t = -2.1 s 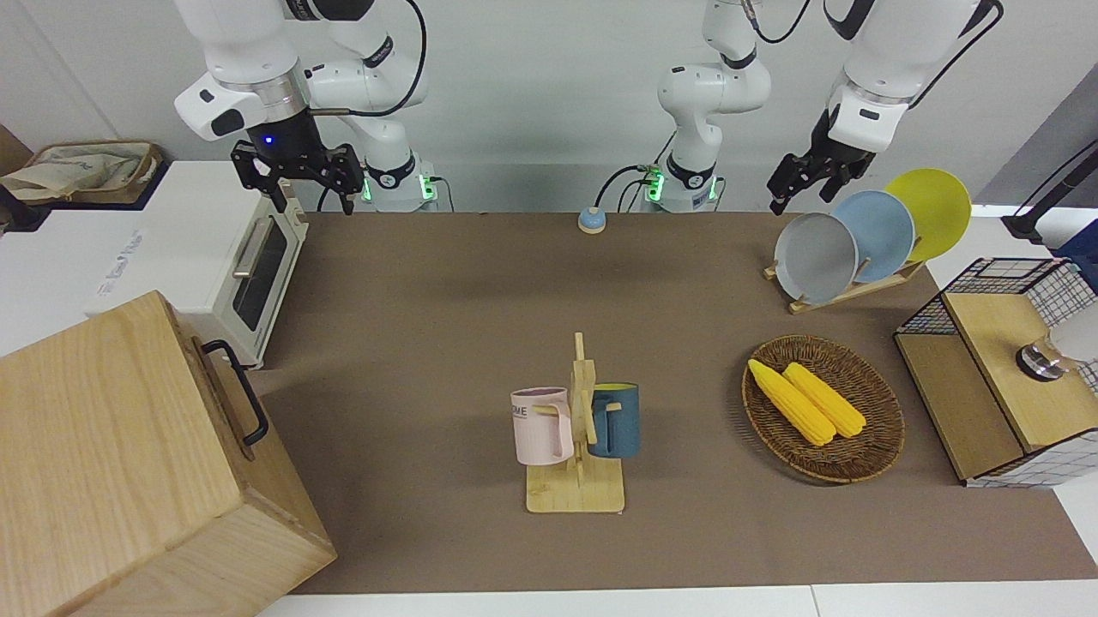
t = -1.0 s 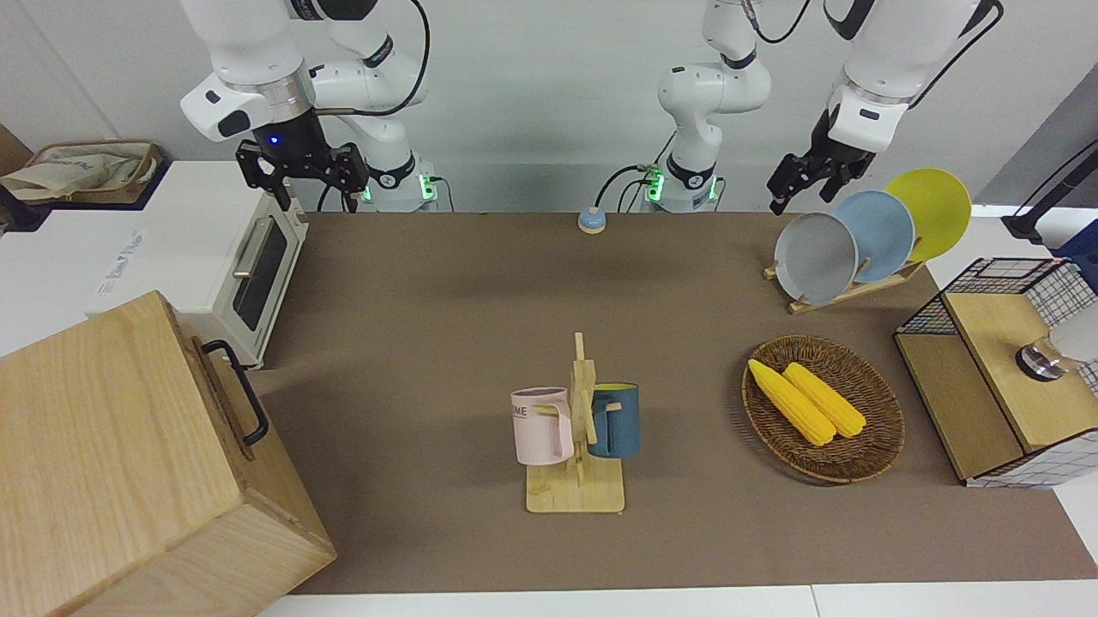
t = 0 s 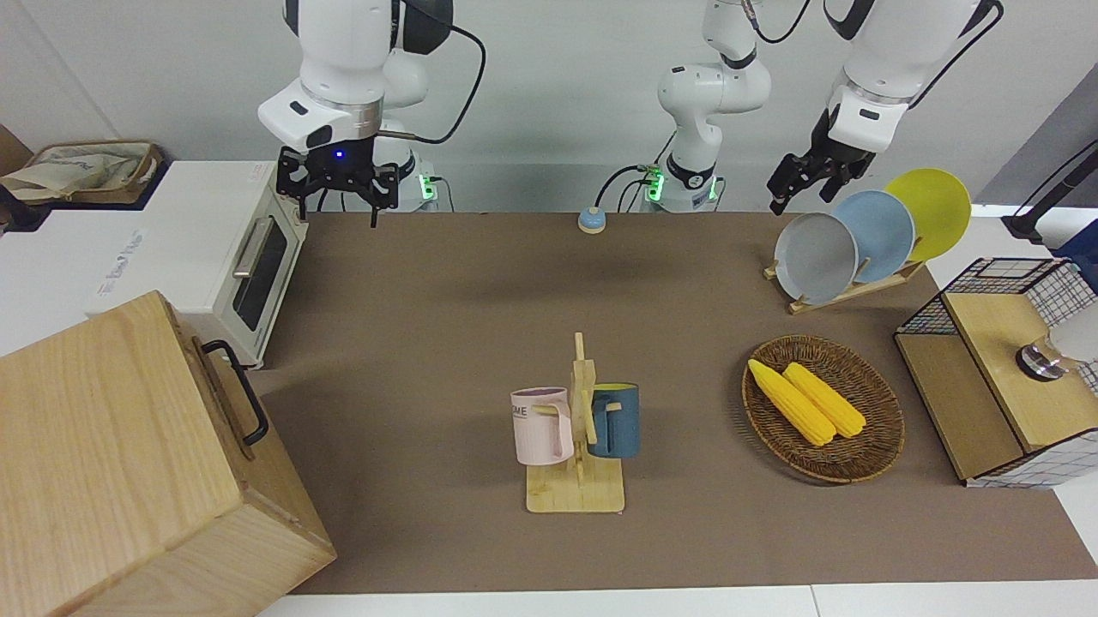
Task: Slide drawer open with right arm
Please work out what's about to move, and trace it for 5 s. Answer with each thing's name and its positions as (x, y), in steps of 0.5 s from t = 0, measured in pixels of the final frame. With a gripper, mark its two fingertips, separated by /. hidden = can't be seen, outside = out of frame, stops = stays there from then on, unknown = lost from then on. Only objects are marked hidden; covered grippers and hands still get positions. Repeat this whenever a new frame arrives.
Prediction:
wooden drawer with black handle: (130, 463) (130, 463) (130, 463) (130, 463) (130, 463) (130, 463) (130, 463) (130, 463) (130, 463) (136, 461) (164, 446)
left gripper: (302, 219)/(374, 226) (308, 224)/(373, 240) (314, 238)/(362, 264) (329, 255)/(361, 285) (334, 272)/(354, 304) (316, 290)/(334, 323) (269, 326)/(291, 356) (234, 349)/(261, 376) (227, 363)/(247, 382) (228, 377)/(236, 387) (256, 362)/(265, 372)

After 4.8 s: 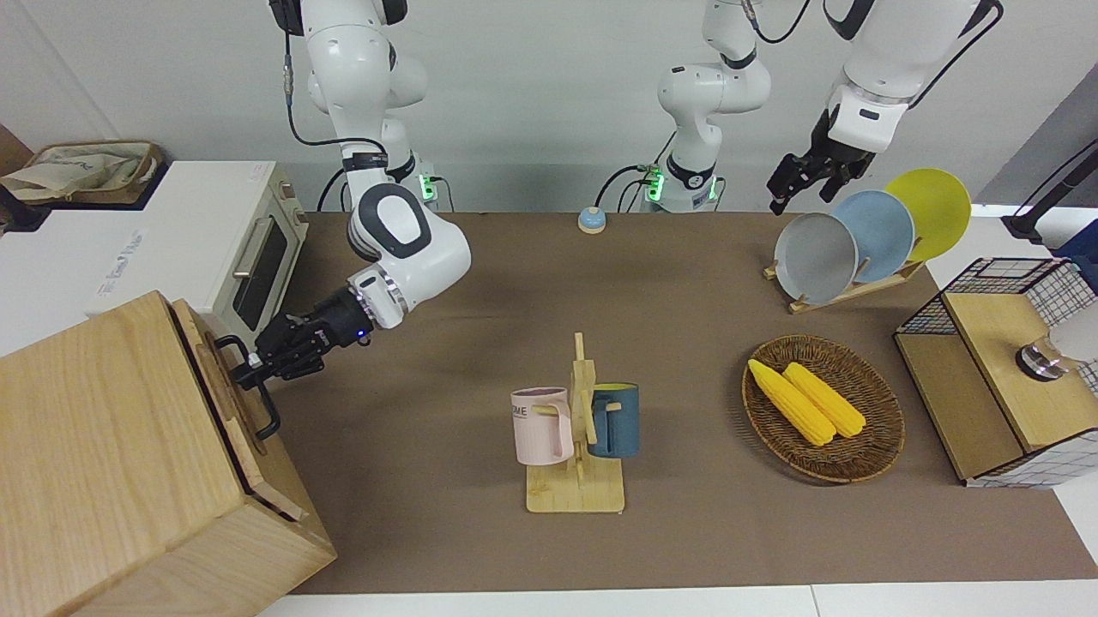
wooden drawer with black handle: (142, 458) (206, 424) (288, 377) (308, 367) stops
small green box: hidden (245, 383) (331, 337) (352, 325) stops
left gripper: (233, 374)/(242, 384) (301, 339)/(310, 349) (386, 294)/(394, 305) (407, 282)/(414, 293) (408, 279)/(416, 290) (409, 265)/(423, 288) (417, 238)/(442, 268) (402, 212)/(445, 237) (360, 201)/(418, 217) (325, 202)/(385, 213) (290, 203)/(353, 208)

